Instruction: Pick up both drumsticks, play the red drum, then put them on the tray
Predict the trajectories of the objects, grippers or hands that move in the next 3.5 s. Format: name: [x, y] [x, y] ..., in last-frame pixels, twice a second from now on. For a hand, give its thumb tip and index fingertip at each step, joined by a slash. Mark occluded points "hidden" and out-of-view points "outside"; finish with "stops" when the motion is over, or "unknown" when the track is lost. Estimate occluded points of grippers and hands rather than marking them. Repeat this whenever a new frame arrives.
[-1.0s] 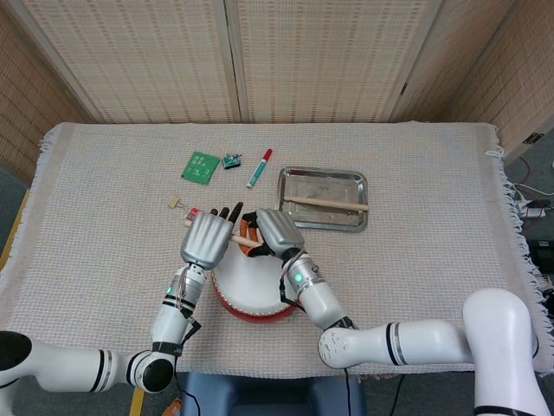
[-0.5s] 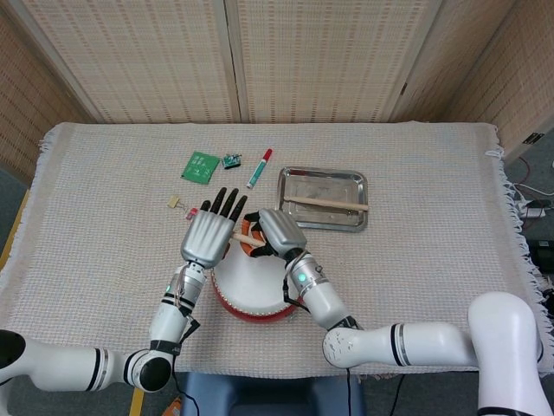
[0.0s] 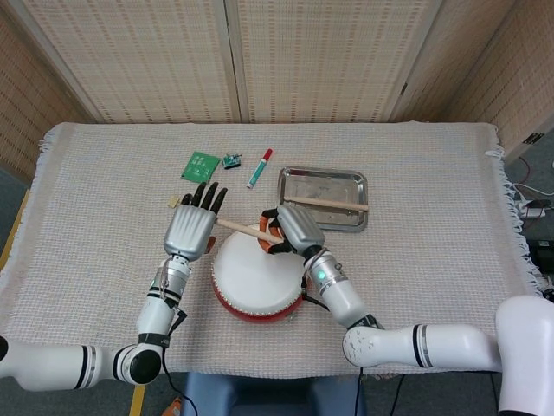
wooden drumstick: [248, 231] [296, 221] [324, 210] [330, 208] [321, 211] [312, 213] stops
wooden drumstick: [326, 204] [326, 204] [326, 204] [326, 204] [326, 202] [325, 196] [325, 185] [325, 185]
left robot hand: [213, 238]/[226, 189] [186, 233]/[193, 182] [172, 233]/[177, 182] [166, 233]/[170, 183] [163, 234]/[167, 184] [160, 235]/[163, 184] [158, 233]/[160, 183] [151, 231]/[148, 179]
right robot hand: [261, 240]/[263, 229] [308, 231]/[311, 219] [335, 218]/[337, 207] [338, 214]/[339, 204] [328, 215]/[328, 202] [320, 214]/[316, 195] [327, 209]/[320, 179] [352, 214]/[340, 172]

